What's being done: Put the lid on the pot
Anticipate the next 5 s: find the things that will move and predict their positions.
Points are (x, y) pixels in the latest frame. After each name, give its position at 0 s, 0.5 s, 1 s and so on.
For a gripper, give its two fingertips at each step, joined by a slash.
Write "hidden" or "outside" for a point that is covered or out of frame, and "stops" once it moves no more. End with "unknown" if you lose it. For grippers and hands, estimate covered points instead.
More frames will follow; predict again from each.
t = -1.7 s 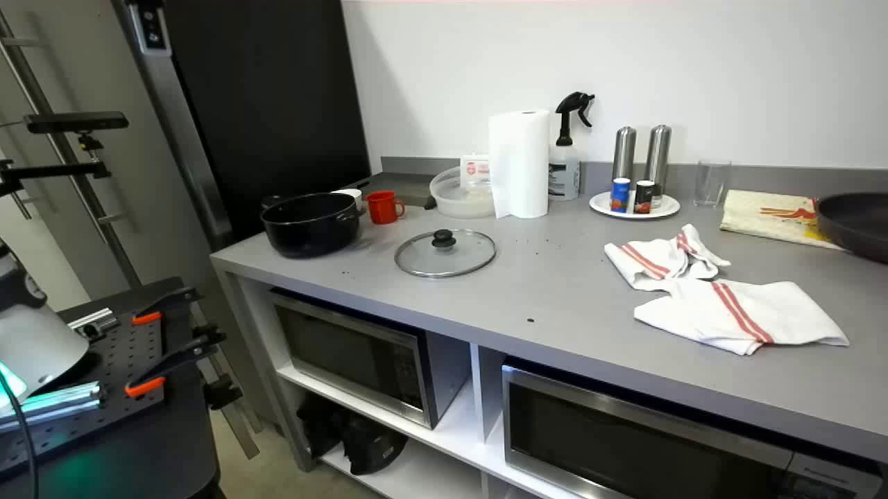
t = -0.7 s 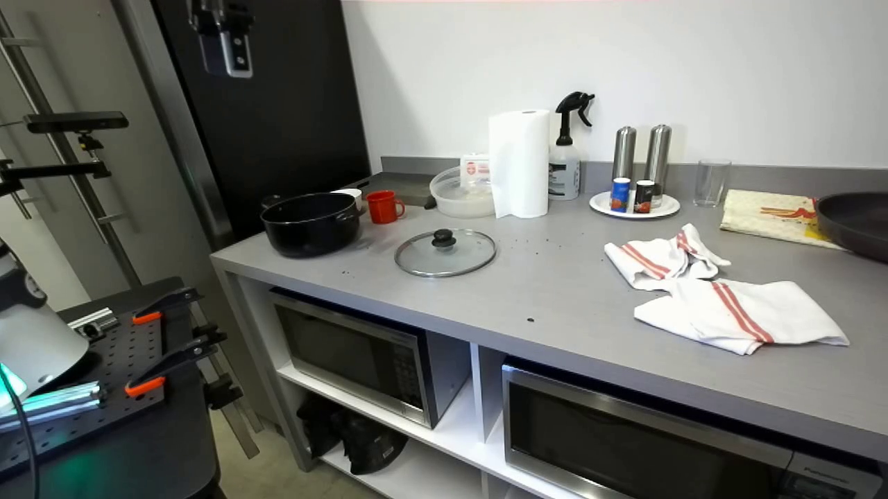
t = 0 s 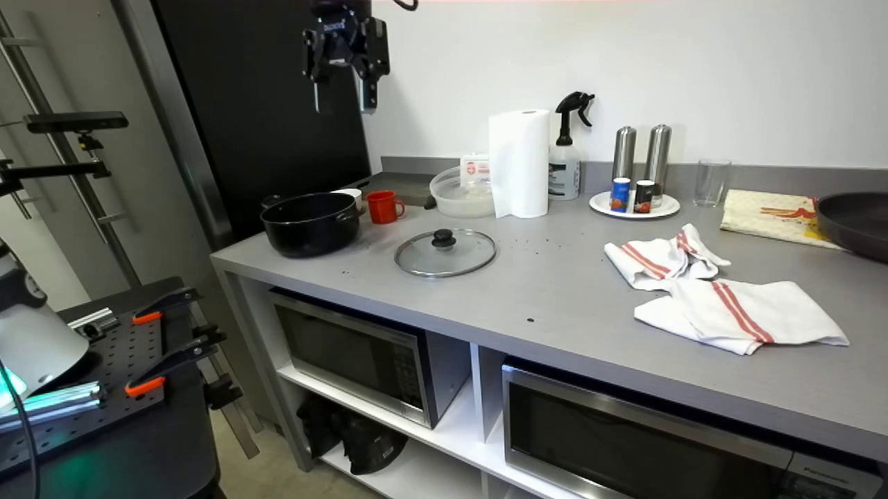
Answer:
glass lid with black knob: (445, 251) (445, 251) (445, 251) (445, 251) (445, 251) (445, 251) (445, 251) (446, 251) (450, 249) (453, 235) (440, 197)
gripper: (368, 117)/(328, 117) (423, 136)/(381, 138) (446, 167)/(406, 167) (447, 190)/(410, 188) (448, 211)/(413, 208) (455, 225)/(421, 221) (461, 234)/(427, 231) (460, 240)/(433, 237) (456, 238)/(438, 237) (461, 224)/(443, 223) (461, 173)/(442, 175)

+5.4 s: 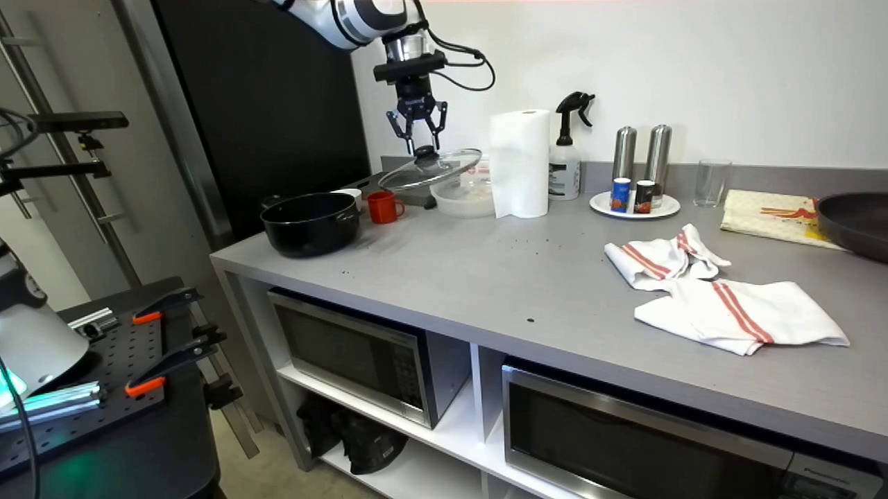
glass lid with black knob: (430, 168) (384, 175) (352, 186) (334, 194) (323, 203) (320, 203) (317, 203) (315, 202) (313, 200) (309, 199) (305, 198)
gripper: (436, 153)/(417, 156) (392, 159)/(373, 162) (361, 169)/(343, 172) (342, 176)/(324, 179) (332, 185)/(314, 188) (328, 185)/(311, 187) (326, 185)/(309, 187) (324, 184)/(307, 187) (322, 183)/(305, 185) (318, 182)/(300, 184) (313, 181)/(296, 183)

